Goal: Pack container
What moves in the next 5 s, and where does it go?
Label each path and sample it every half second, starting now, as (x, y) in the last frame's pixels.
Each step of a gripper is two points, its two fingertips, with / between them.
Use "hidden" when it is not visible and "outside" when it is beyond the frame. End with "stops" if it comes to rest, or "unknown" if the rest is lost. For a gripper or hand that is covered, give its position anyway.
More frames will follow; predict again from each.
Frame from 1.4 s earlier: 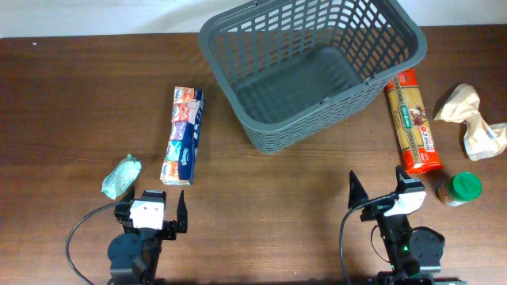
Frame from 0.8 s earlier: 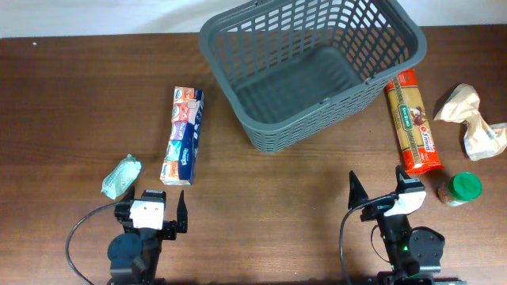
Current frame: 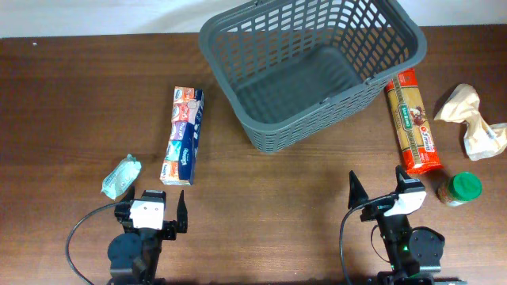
robot's left gripper: (139, 189)/(181, 192) (139, 189)/(181, 192) (129, 190)/(172, 191) (168, 177)/(207, 196) (186, 171)/(223, 210) (162, 160)/(203, 173) (187, 159)/(229, 170) (238, 171)/(280, 186) (248, 184)/(288, 198) (275, 190)/(277, 191) (290, 180)/(290, 180)
robot's right gripper: (353, 173)/(393, 168) (353, 173)/(393, 168) (354, 173)/(393, 167) (356, 175)/(398, 167) (367, 174)/(414, 162) (411, 118)/(474, 111) (390, 68)/(444, 60) (363, 45)/(408, 33) (356, 41)/(398, 27) (392, 34)/(396, 33) (397, 37)/(397, 37)

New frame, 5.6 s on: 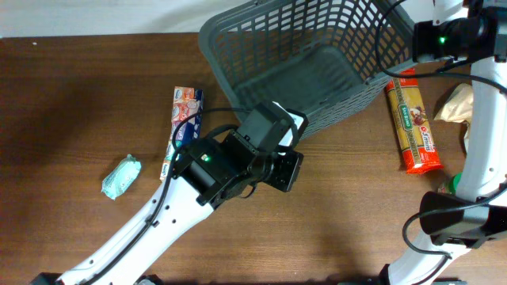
grey plastic basket: (311, 68) (311, 68) (311, 68) (310, 67) (310, 66) (315, 65) (319, 65) (320, 64) (323, 62) (325, 61) (329, 60)
robot's left gripper: (295, 164)/(295, 164) (295, 156)/(295, 156) (287, 149)/(287, 149) (275, 139)/(275, 139) (275, 140)/(275, 140) (275, 140)/(275, 140) (270, 135)/(270, 135) (255, 126)/(255, 126) (254, 119)/(254, 119) (241, 112)/(241, 112) (241, 107)/(241, 107)
robot's right gripper: (417, 43)/(417, 43) (409, 50)/(409, 50) (408, 57)/(408, 57) (408, 60)/(408, 60) (400, 50)/(400, 50) (388, 60)/(388, 60) (383, 67)/(383, 67) (368, 74)/(368, 74) (368, 79)/(368, 79) (361, 81)/(361, 81) (359, 84)/(359, 84)

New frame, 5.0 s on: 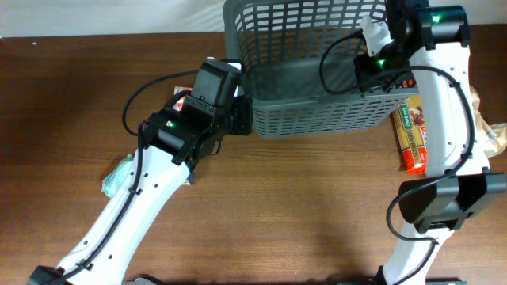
grey plastic basket: (329, 60) (330, 60) (330, 60) (330, 60) (330, 60) (330, 60) (330, 60) (330, 60) (327, 60) (323, 60) (317, 60)
robot's left gripper: (241, 107)/(241, 107) (235, 105)/(243, 106) (194, 108)/(237, 112) (172, 108)/(222, 110) (164, 112)/(214, 114) (176, 117)/(216, 120) (210, 129)/(213, 130) stops
robot's right gripper: (359, 84)/(359, 84) (362, 64)/(367, 63) (369, 45)/(417, 35) (495, 52)/outside outside outside (473, 55)/(473, 55) (437, 55)/(437, 55) (432, 54)/(432, 54) (422, 52)/(422, 52) (416, 49)/(416, 49)

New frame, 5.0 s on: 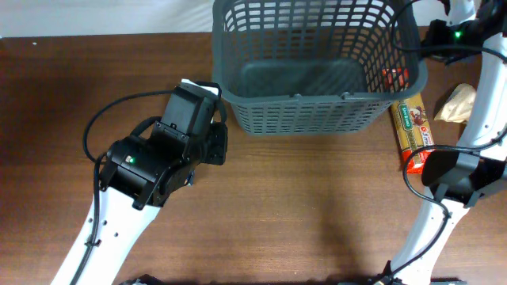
grey plastic basket: (317, 60) (312, 60) (298, 60) (284, 60) stops
robot's left gripper: (210, 132)/(212, 132) (208, 131)/(210, 131) (204, 130)/(211, 131) (195, 129)/(218, 132) (174, 124)/(214, 127) (78, 130)/(128, 114) (58, 137)/(108, 117) stops
robot's right gripper: (415, 49)/(415, 49) (410, 48)/(410, 48) (401, 48)/(403, 48) (388, 47)/(424, 51) (423, 44)/(462, 53) (469, 40)/outside (479, 99)/outside outside (487, 146)/outside (456, 166)/(488, 198) (450, 165)/(479, 196)

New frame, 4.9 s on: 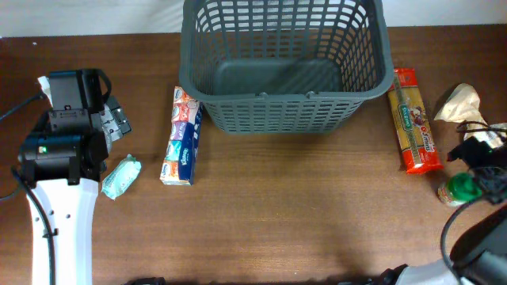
robot's right gripper: (452, 162)/(481, 194) (451, 165)/(480, 196) (451, 164)/(480, 195) (464, 159)/(496, 192) (468, 165)/(501, 197) (455, 171)/(486, 202) (447, 177)/(476, 207) (446, 179)/(475, 208) (446, 185)/(476, 214) (444, 186)/(474, 216) (441, 187)/(470, 216)

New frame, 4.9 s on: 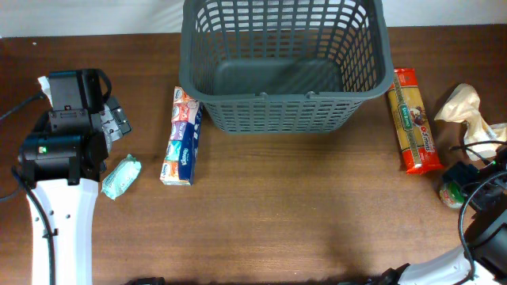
jar with green lid: (462, 191) (463, 192) (504, 154) hidden hidden hidden hidden (323, 82) hidden hidden (317, 85)
robot's right gripper: (442, 187)/(472, 216) (445, 191)/(463, 209) (490, 141)/outside outside (310, 22)/(336, 21) (307, 51)/(332, 51) (312, 78)/(336, 77) (310, 89)/(333, 89) (310, 94)/(332, 93) (307, 94)/(335, 93) (302, 88)/(338, 87)

